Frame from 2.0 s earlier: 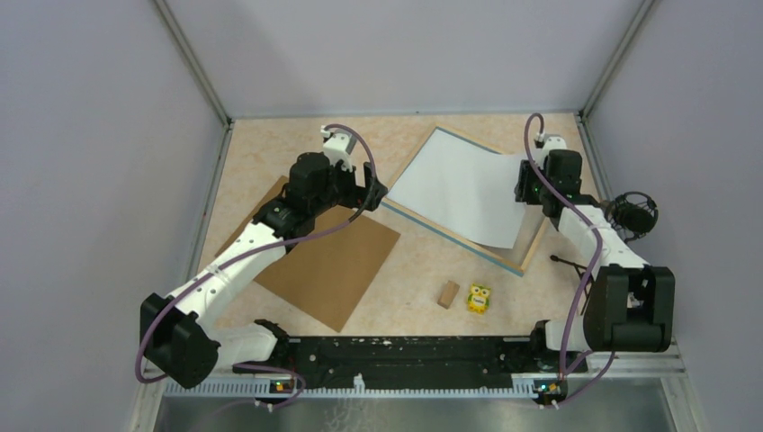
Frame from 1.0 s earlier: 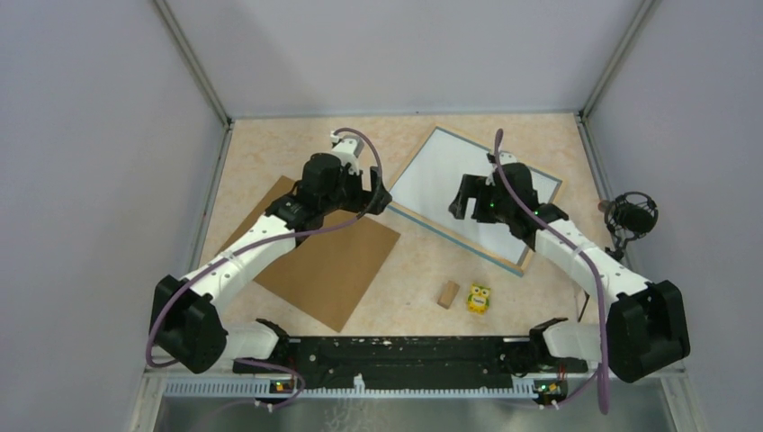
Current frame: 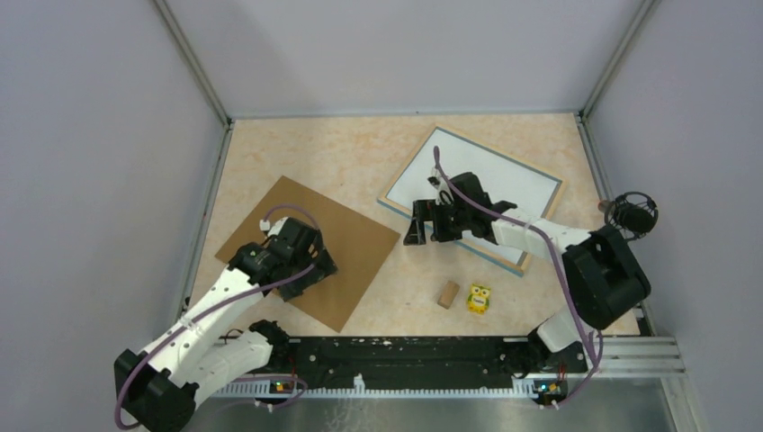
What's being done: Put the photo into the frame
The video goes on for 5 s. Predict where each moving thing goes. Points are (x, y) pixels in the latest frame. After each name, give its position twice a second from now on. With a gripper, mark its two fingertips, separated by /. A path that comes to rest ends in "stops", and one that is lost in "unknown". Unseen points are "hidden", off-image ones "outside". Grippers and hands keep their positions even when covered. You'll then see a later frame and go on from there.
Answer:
brown backing board: (309, 249) (309, 249) (309, 249) (308, 251) (312, 246) (313, 246) (313, 247) (312, 248) (313, 244) (319, 234) (321, 230)
robot's left gripper: (303, 290)/(334, 271) (304, 319)/(328, 292) (308, 322)/(331, 295) (309, 321)/(333, 297) (309, 310)/(337, 291) (329, 281)/(357, 263) (304, 299)/(331, 277) (300, 321)/(325, 297) (306, 318)/(332, 296) (329, 292)/(353, 269) (313, 286)/(338, 264)
robot's right gripper: (405, 241)/(430, 238) (385, 239)/(408, 238) (381, 235)/(404, 234) (375, 232)/(395, 233) (384, 226)/(401, 232) (403, 217)/(419, 224) (394, 239)/(417, 240) (380, 230)/(402, 231) (376, 233)/(394, 238) (388, 222)/(408, 226) (393, 223)/(414, 232)

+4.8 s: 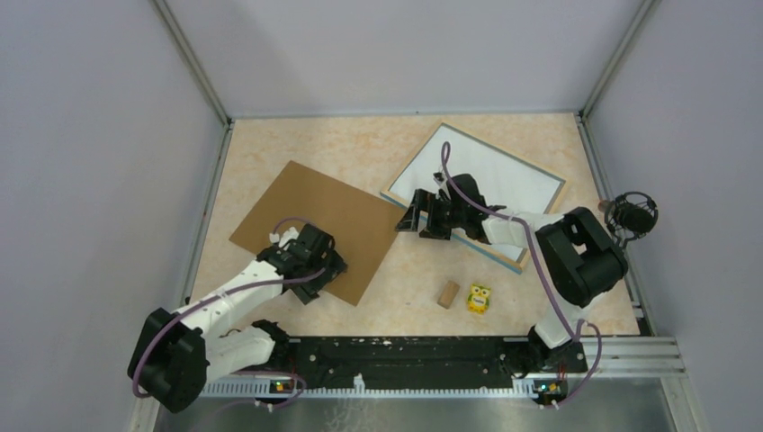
brown backing board: (321, 230) (321, 230) (321, 230) (317, 231) (302, 235) (302, 235) (302, 235) (311, 232) (339, 225) (362, 219) (370, 217)
robot's left gripper: (319, 293)/(344, 270) (308, 283)/(334, 262) (279, 237)/(301, 213) (282, 280)/(304, 254) (280, 291)/(300, 264) (286, 300)/(305, 272) (299, 299)/(317, 270) (307, 299)/(324, 271) (333, 291)/(352, 265) (357, 281)/(377, 255) (365, 278)/(383, 252)
robot's right gripper: (396, 227)/(418, 234) (397, 215)/(415, 227) (391, 214)/(410, 226) (384, 216)/(407, 222) (364, 245)/(389, 242) (364, 211)/(390, 200) (357, 222)/(380, 213) (359, 221)/(381, 215) (387, 206)/(409, 205) (417, 207)/(440, 206) (422, 204)/(444, 202)

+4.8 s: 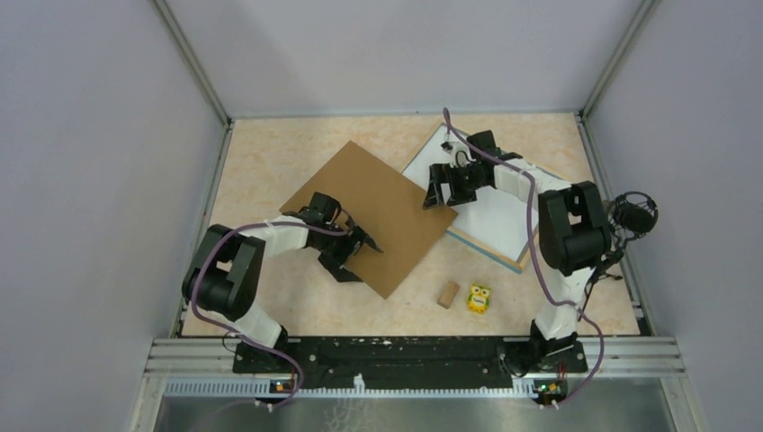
brown backing board: (370, 217) (371, 217) (371, 214) (379, 209) (387, 205) (399, 208) (399, 143) (399, 135) (401, 139) (408, 158) (411, 174)
robot's left gripper: (363, 279)/(381, 253) (365, 278)/(383, 252) (364, 279)/(383, 254) (360, 280)/(380, 258) (358, 276)/(379, 258) (338, 263)/(361, 250) (326, 218)/(351, 213) (336, 220)/(361, 220) (336, 220)/(362, 221) (330, 217)/(357, 217) (327, 214)/(354, 213)
robot's right gripper: (423, 208)/(445, 205) (418, 204)/(438, 202) (421, 192)/(430, 193) (421, 213)/(426, 214) (431, 217)/(431, 217) (449, 226)/(449, 226) (475, 180)/(475, 180) (489, 168)/(489, 168) (472, 154)/(472, 154) (456, 178)/(456, 176) (445, 225)/(450, 195)

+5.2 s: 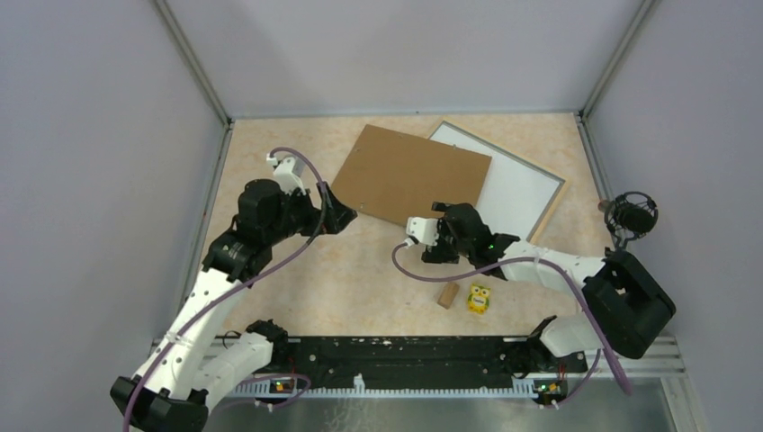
brown backing board: (411, 180) (411, 181) (411, 181) (411, 181) (411, 181) (411, 181) (410, 178) (426, 167) (453, 157) (472, 158) (478, 162)
robot's left gripper: (327, 213)/(355, 212) (332, 200)/(360, 199) (356, 188)/(381, 188) (363, 148)/(388, 157) (373, 169)/(396, 178) (376, 176)/(398, 186) (380, 178)/(402, 189) (372, 169)/(396, 183) (357, 164)/(383, 175) (362, 169)/(386, 178) (364, 170)/(388, 178)
robot's right gripper: (441, 244)/(448, 211) (421, 218)/(451, 200) (462, 203)/(486, 216) (469, 213)/(483, 225) (466, 214)/(475, 224) (462, 213)/(467, 220) (455, 211)/(456, 214) (462, 187)/(462, 187) (496, 174)/(496, 175) (518, 175)/(518, 176) (522, 185)/(522, 185)

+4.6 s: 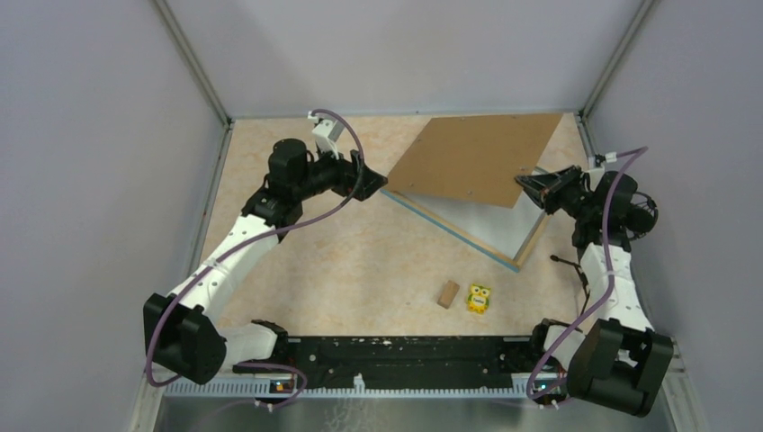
wooden picture frame: (477, 192) (477, 192) (477, 192) (477, 192) (475, 190) (475, 190) (474, 190) (473, 190) (464, 194) (451, 201) (438, 207)
brown backing board: (472, 159) (480, 163) (483, 166) (481, 166) (478, 171) (475, 188) (474, 189) (473, 189) (464, 193) (451, 200) (438, 206)
robot's left gripper: (362, 168)/(386, 178) (365, 170)/(388, 179) (366, 173)/(389, 180) (365, 173)/(388, 179) (365, 173)/(387, 179) (366, 172)/(387, 178) (367, 173)/(388, 178) (365, 172)/(387, 178) (325, 175)/(352, 168) (311, 174)/(337, 163) (289, 176)/(311, 160)
robot's right gripper: (518, 177)/(518, 177) (525, 185)/(525, 186) (526, 188)/(526, 188) (525, 189)/(525, 189) (523, 195)/(525, 201) (516, 216)/(531, 234) (498, 218)/(528, 231) (435, 205)/(452, 200) (400, 202)/(413, 194) (393, 199)/(394, 198) (367, 235)/(367, 234)

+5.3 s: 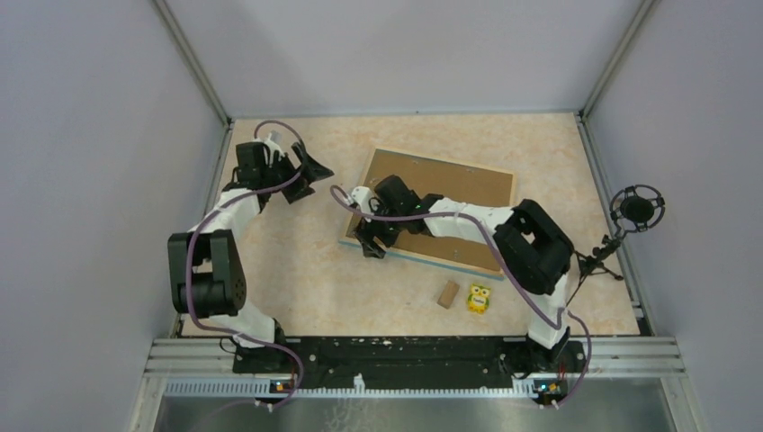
robot's left gripper: (315, 189)/(332, 172) (350, 206)/(367, 193) (350, 206)/(372, 198) (353, 211)/(375, 201) (360, 216)/(380, 205) (357, 212)/(379, 202) (342, 203)/(366, 195) (350, 214)/(369, 204) (350, 213)/(363, 209) (352, 213)/(358, 213) (352, 213)/(357, 212)
robot's right gripper: (365, 253)/(375, 233) (444, 222)/(475, 222) (480, 233)/(510, 244) (477, 241)/(506, 253) (471, 241)/(498, 253) (479, 235)/(509, 244) (489, 231)/(521, 243) (490, 234)/(515, 244) (494, 232)/(518, 240) stops

